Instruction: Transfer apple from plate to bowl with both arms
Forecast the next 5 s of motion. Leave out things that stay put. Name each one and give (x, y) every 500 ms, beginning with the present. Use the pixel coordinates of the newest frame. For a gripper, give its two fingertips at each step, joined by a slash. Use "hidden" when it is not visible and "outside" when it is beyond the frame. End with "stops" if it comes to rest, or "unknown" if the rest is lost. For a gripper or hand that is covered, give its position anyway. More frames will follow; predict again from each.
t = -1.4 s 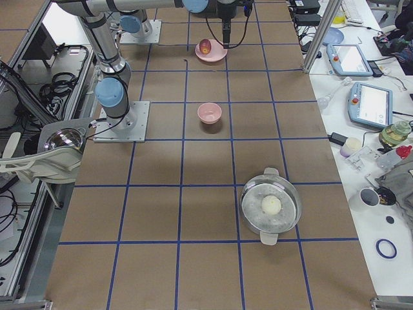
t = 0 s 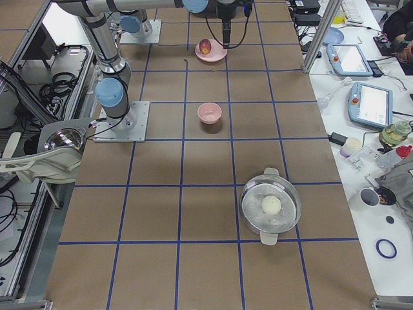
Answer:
bottle of yellow-green drink: (395, 134) (396, 134) (397, 134) (398, 134) (400, 135) (401, 135) stops
left gripper: (223, 23)/(223, 18) (223, 24)/(223, 18) (223, 24)/(223, 19) (223, 25)/(223, 19) (219, 30)/(219, 25) (215, 35)/(215, 30) (211, 41)/(211, 36) (209, 45)/(209, 40) (208, 51)/(208, 45) stops
right gripper: (226, 48)/(226, 44) (226, 48)/(226, 44) (226, 48)/(226, 44) (226, 48)/(226, 44) (226, 48)/(226, 44) (225, 48)/(225, 44) (225, 48)/(225, 43) (225, 48)/(225, 43) (225, 49)/(225, 44) (224, 62)/(224, 57) (219, 84)/(220, 79)

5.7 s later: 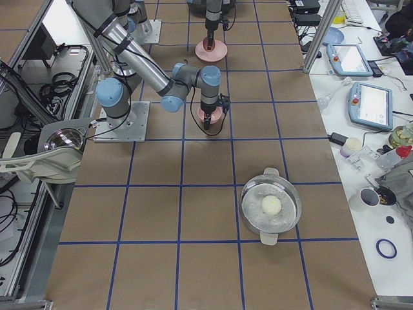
red apple: (208, 44) (211, 42) (214, 39) (215, 38) (216, 37) (216, 38) (215, 44) (212, 55) (210, 66) (209, 74) (209, 77)
small pink bowl: (209, 113) (213, 111) (217, 108) (214, 96) (211, 84) (209, 78) stops
left gripper: (210, 49)/(210, 44) (213, 47)/(213, 42) (216, 44)/(216, 39) (217, 43)/(217, 38) (218, 42)/(218, 37) (217, 43)/(217, 37) (216, 49)/(216, 44) (214, 60)/(214, 55) (213, 71)/(212, 66) (211, 79)/(211, 74) (211, 83)/(210, 77)
right gripper: (206, 129)/(207, 123) (211, 124)/(211, 120) (215, 119)/(215, 117) (214, 108)/(214, 105) (212, 96)/(212, 93) (216, 91)/(216, 87) (222, 85)/(222, 80) (228, 70)/(228, 65) (233, 56)/(233, 51) (236, 47)/(236, 43) (236, 49)/(236, 45)

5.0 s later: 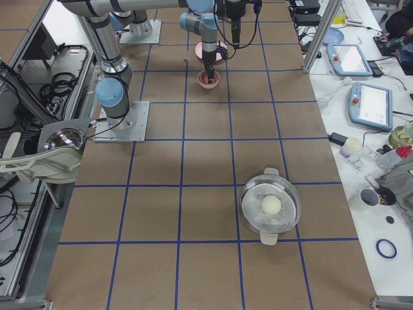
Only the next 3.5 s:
left gripper: (211, 83)/(210, 77) (215, 75)/(214, 68) (217, 54)/(217, 48) (219, 39)/(219, 34) (221, 31)/(221, 26) (223, 23)/(223, 18) stops

